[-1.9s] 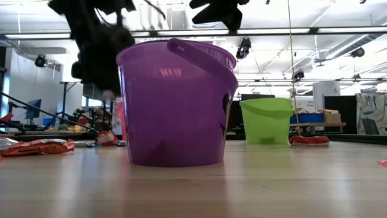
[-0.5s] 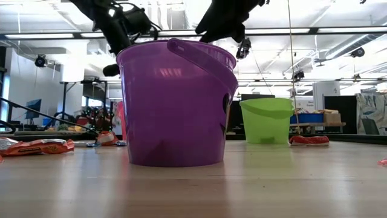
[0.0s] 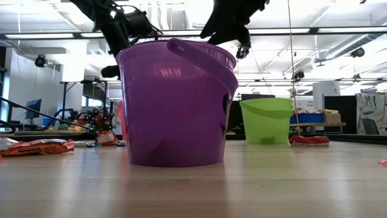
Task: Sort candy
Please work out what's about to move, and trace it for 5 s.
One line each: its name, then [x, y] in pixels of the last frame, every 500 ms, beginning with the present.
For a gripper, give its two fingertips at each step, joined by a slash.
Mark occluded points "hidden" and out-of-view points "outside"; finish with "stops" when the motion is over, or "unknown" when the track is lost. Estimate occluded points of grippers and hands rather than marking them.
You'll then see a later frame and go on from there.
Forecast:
small silver and green candy: hidden hidden [163, 13] [176, 8] [191, 12] [192, 18] [240, 60] [259, 76] [264, 81] [259, 81] [256, 84]
robot's left gripper: [140, 92]/[144, 91] [143, 91]/[147, 90] [161, 18]/[162, 13] [176, 9]/[178, 4] [189, 14]/[192, 10] [187, 16]/[191, 10] [160, 28]/[165, 22] [137, 33]/[139, 30] [140, 38]/[141, 37] [143, 40]/[143, 39] [143, 43]/[144, 41]
robot's right gripper: [202, 38]/[207, 45] [207, 40]/[212, 46] [214, 14]/[218, 22] outside [190, 2]/[194, 11] [193, 7]/[194, 7] [234, 51]/[234, 51] [253, 71]/[254, 71] [256, 76]/[257, 76] [259, 80]/[260, 81] [252, 78]/[252, 79]

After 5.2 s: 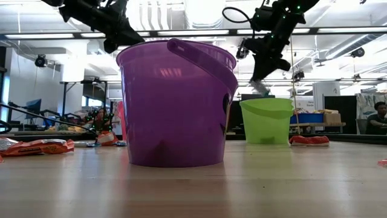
robot's left gripper: [143, 43]/[143, 42] [139, 38]/[140, 36] [118, 35]/[119, 31] [128, 37]/[129, 34] [132, 57]/[133, 56] [123, 66]/[123, 65] [101, 51]/[101, 49] [85, 50]/[84, 47] [61, 49]/[60, 45] [57, 91]/[54, 80] [51, 131]/[46, 124]
robot's right gripper: [254, 80]/[256, 81] [231, 51]/[235, 55] [217, 24]/[219, 29] [265, 67]/[266, 68] [264, 83]/[265, 84] [258, 88]/[259, 88] [238, 69]/[239, 70] [238, 57]/[238, 58] [239, 42]/[240, 43] [242, 32]/[242, 33] [244, 30]/[245, 31]

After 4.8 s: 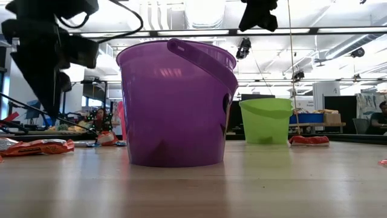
orange candy pack: [38, 147] [38, 147] [38, 147] [54, 121] [120, 46] hidden hidden hidden hidden hidden hidden
robot's left gripper: [53, 117]/[48, 107] [62, 140]/[60, 138] [59, 148]/[57, 148] [67, 124]/[67, 123] [129, 46]/[129, 45] [149, 70]/[149, 70] [153, 96]/[154, 96] [146, 94]/[150, 93] [139, 72]/[142, 68] [137, 46]/[141, 39] [136, 40]/[140, 31]
robot's right gripper: [240, 29]/[241, 30] [246, 29]/[247, 31] [247, 29]/[248, 30] [247, 28]/[248, 30] [235, 29]/[236, 30] [233, 33]/[234, 34] [235, 39]/[236, 40] [239, 42]/[241, 43] [278, 47]/[280, 48] [309, 83]/[311, 87] [323, 127]/[325, 127]

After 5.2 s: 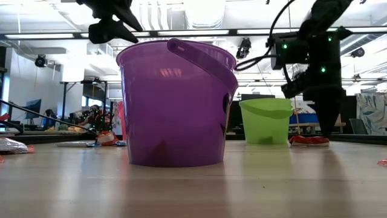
red candy bar: [309, 141] [305, 140] [276, 86] [220, 4] hidden hidden hidden hidden hidden hidden hidden
orange and silver candy pack: [10, 146] [10, 146] [10, 146] [10, 146] [10, 146] [10, 146] [10, 146] [11, 145] [23, 120] [98, 50] [143, 40]
robot's left gripper: [136, 40]/[140, 32] [134, 43]/[137, 35] [94, 59]/[99, 52] [54, 77]/[57, 70] [36, 72]/[37, 64] [14, 88]/[19, 84] [1, 131]/[7, 130] outside/[2, 149] [25, 123]/[25, 123] [102, 44]/[103, 43] [151, 31]/[152, 30]
robot's right gripper: [326, 136]/[327, 134] [322, 146]/[322, 145] [290, 92]/[290, 92] [222, 6]/[222, 7] [204, 25]/[205, 31] [193, 18]/[198, 35] [192, 2]/[198, 20] [193, 4]/[198, 21] [201, 16]/[205, 30] [205, 16]/[207, 25] [214, 13]/[217, 18]

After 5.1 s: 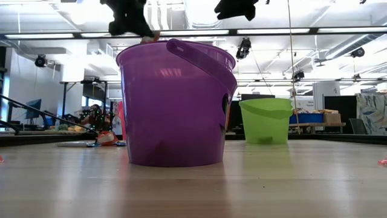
robot's left gripper: [150, 39]/[151, 38] [145, 80]/[146, 80] [140, 102]/[140, 102] [143, 99]/[144, 99] [139, 98]/[142, 96] [107, 70]/[107, 64] [73, 86]/[70, 80] [72, 111]/[69, 106] [89, 99]/[88, 92] [96, 71]/[103, 61] [100, 72]/[103, 65]
robot's right gripper: [215, 13]/[218, 18] [219, 39]/[223, 42] [223, 46]/[226, 48] [228, 51]/[232, 54] [229, 53]/[234, 56] [228, 51]/[232, 55] [227, 50]/[231, 54] [227, 50]/[231, 54] [223, 46]/[226, 50] [213, 33]/[217, 38] [210, 19]/[213, 25]

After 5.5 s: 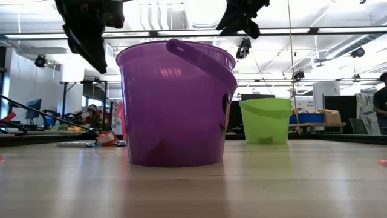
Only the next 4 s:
robot's left gripper: [103, 71]/[104, 67] [92, 83]/[93, 80] [78, 126]/[78, 126] [79, 143]/[79, 143] [92, 130]/[92, 130] [77, 143]/[77, 143] [78, 143]/[78, 143] [77, 131]/[77, 131] [81, 135]/[77, 135]

